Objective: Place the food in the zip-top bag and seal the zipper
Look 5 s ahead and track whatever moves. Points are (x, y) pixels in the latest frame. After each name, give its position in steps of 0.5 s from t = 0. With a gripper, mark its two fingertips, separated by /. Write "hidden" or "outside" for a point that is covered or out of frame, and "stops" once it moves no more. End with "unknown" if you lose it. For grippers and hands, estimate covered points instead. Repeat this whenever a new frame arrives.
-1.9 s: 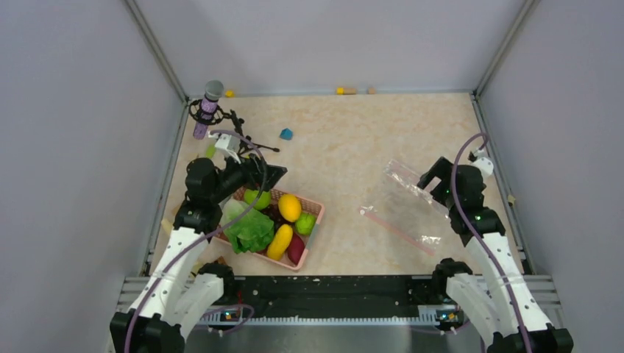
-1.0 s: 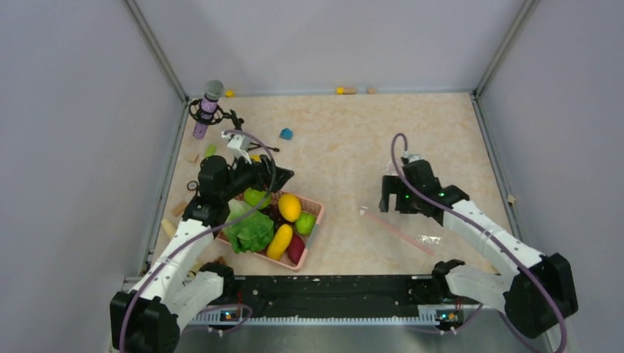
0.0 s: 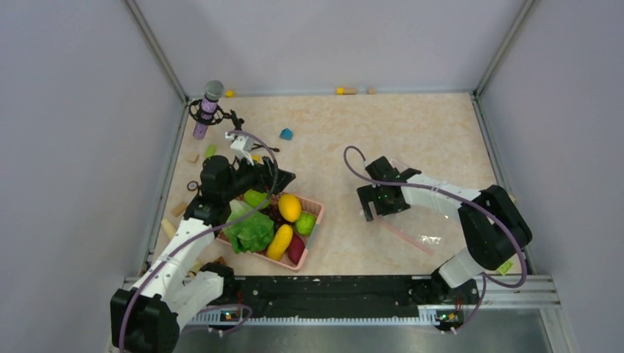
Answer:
clear zip-top bag: (411, 207) (418, 209) (410, 206) (394, 198) (391, 196) (386, 194) (387, 195) (381, 191) (374, 189) (370, 184) (390, 169)
robot's left gripper: (275, 168)/(294, 174) (275, 168)/(294, 174) (280, 171)/(299, 177) (325, 183)/(342, 195) (354, 195)/(366, 205) (365, 200)/(365, 200) (365, 195)/(365, 195) (365, 190)/(365, 190) (361, 191)/(361, 191) (356, 190)/(356, 190) (347, 169)/(347, 169)
robot's right gripper: (371, 218)/(394, 211) (380, 205)/(391, 204) (375, 201)/(375, 201) (373, 178)/(373, 178) (371, 175)/(371, 175) (370, 176)/(370, 177) (366, 184)/(382, 183) (369, 194)/(388, 192) (378, 189)/(396, 190) (375, 176)/(376, 176) (421, 166)/(421, 166)

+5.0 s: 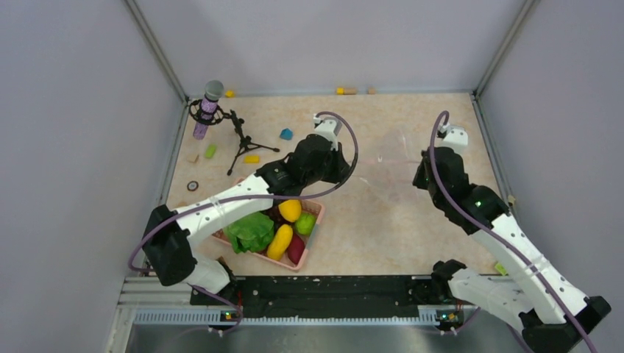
clear zip-top bag: (392, 168) (405, 185) (402, 189) (402, 189) (402, 190) (402, 190) (402, 190) (402, 190) (403, 191) (408, 195) (413, 198)
yellow lemon: (290, 207) (290, 207) (290, 207) (290, 207) (290, 207) (290, 208) (294, 206) (334, 181) (384, 169) (386, 173) (383, 189)
robot's left gripper: (348, 167)/(348, 167) (351, 179)/(359, 181) (344, 190)/(360, 201) (294, 181)/(321, 183) (274, 195)/(301, 191) (279, 204)/(300, 201) (285, 200)/(303, 199) (333, 168)/(345, 174) (387, 160)/(398, 168) (381, 161)/(395, 166) (375, 174)/(396, 182)
robot's right gripper: (422, 167)/(422, 167) (410, 179)/(410, 179) (403, 183)/(403, 183) (401, 185)/(401, 185) (398, 188)/(398, 188) stops

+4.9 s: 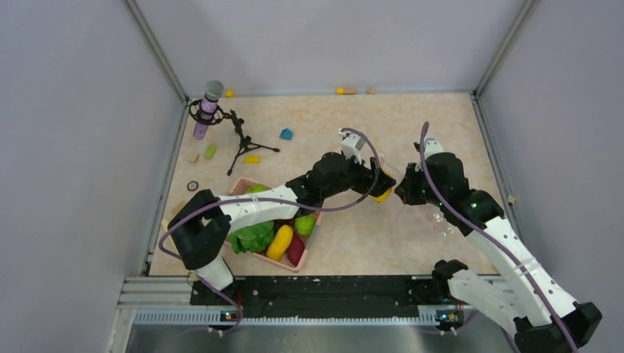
clear zip-top bag: (413, 198) (408, 198) (403, 199) (391, 183) (389, 186) stops
yellow lemon: (382, 188) (387, 197) (392, 207) (385, 195) (386, 201) stops
long yellow mango: (280, 242) (280, 242) (280, 242) (280, 242) (280, 242) (280, 243) (281, 240) (288, 225) (319, 187) (362, 152) (381, 154)
robot's left gripper: (375, 174)/(395, 181) (375, 175)/(396, 184) (335, 163)/(361, 170) (288, 192)/(316, 195) (280, 223)/(308, 230) (275, 228)/(298, 234) (280, 229)/(292, 232) (284, 212)/(297, 214) (306, 173)/(316, 177) (355, 138)/(365, 146) (380, 141)/(389, 150)
robot's right gripper: (397, 189)/(397, 189) (397, 188)/(397, 188) (399, 185)/(399, 185) (398, 167)/(398, 167) stops

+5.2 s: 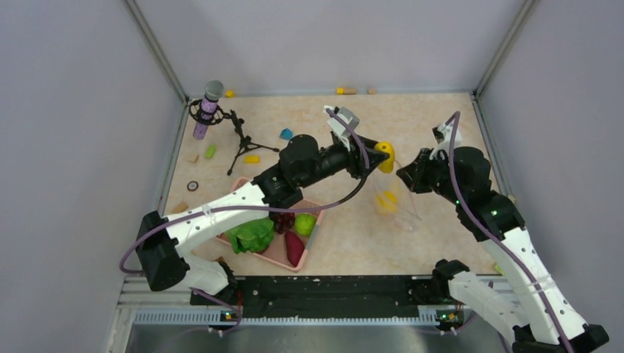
long yellow mango: (385, 157) (383, 176) (381, 197) stops
robot's left gripper: (380, 144)/(389, 153) (372, 153)/(381, 162) (365, 156)/(385, 178) (335, 170)/(359, 185) (288, 191)/(317, 193) (255, 194)/(283, 185) (242, 190)/(267, 177) (243, 194)/(266, 181) (249, 191)/(263, 183) (253, 191)/(264, 185) (250, 199)/(270, 192)

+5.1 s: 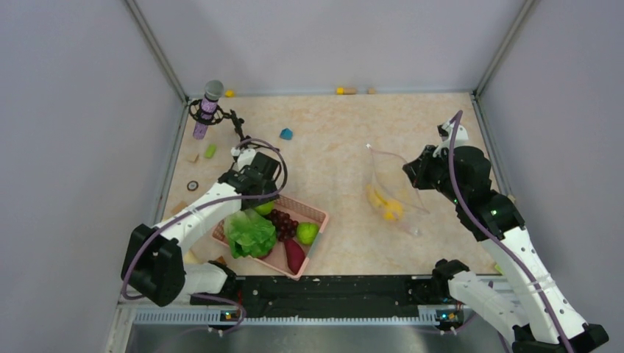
large green apple: (262, 204) (265, 207) (273, 205) (288, 194) (314, 175) (364, 164) (391, 176) (393, 196) (397, 203) (398, 205) (398, 208)
robot's left gripper: (250, 202)/(271, 196) (257, 205)/(271, 201) (263, 202)/(278, 198) (269, 192)/(283, 190) (299, 170)/(309, 172) (363, 150)/(371, 158) (386, 163)/(393, 171) (388, 162)/(402, 178) (347, 164)/(369, 178) (256, 193)/(286, 187) (254, 226)/(284, 229)

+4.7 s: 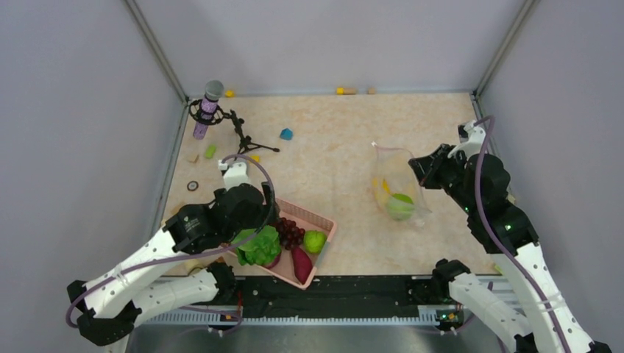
clear zip-top bag: (397, 186) (395, 189) (395, 189) (395, 189) (394, 189) (391, 190) (384, 192) (379, 194) (377, 195) (375, 197) (374, 200)
long yellow mango: (382, 192) (377, 196) (377, 196) (377, 196) (377, 196) (378, 197) (378, 198) (380, 200) (380, 202) stops
large green apple: (400, 207) (397, 210) (397, 210) (397, 210) (397, 210) (395, 210) (391, 212) (387, 209) (386, 208) stops
green lettuce head: (254, 239) (254, 239) (250, 238) (250, 237) (260, 229) (288, 220) (335, 227) (357, 217) stops
dark red grapes: (288, 232) (288, 232) hidden hidden (282, 232) (275, 231) stops
robot's left gripper: (248, 211)/(278, 208) (252, 236)/(282, 245) (242, 237)/(270, 249) (252, 239)/(253, 239) (259, 226)/(259, 226) (277, 216)/(277, 216) (327, 222)/(327, 222) (342, 213)/(342, 213) (342, 205)/(342, 205) (341, 211)/(341, 211) (345, 209)/(345, 209)
robot's right gripper: (411, 159)/(411, 159) (408, 159)/(408, 159) (407, 160)/(407, 160) (408, 159)/(408, 159) (407, 160)/(407, 160) (400, 163)/(400, 163) (389, 168)/(389, 168) (382, 172)/(382, 172) (380, 172)/(380, 172) (378, 170)/(378, 170) (367, 180)/(367, 180)

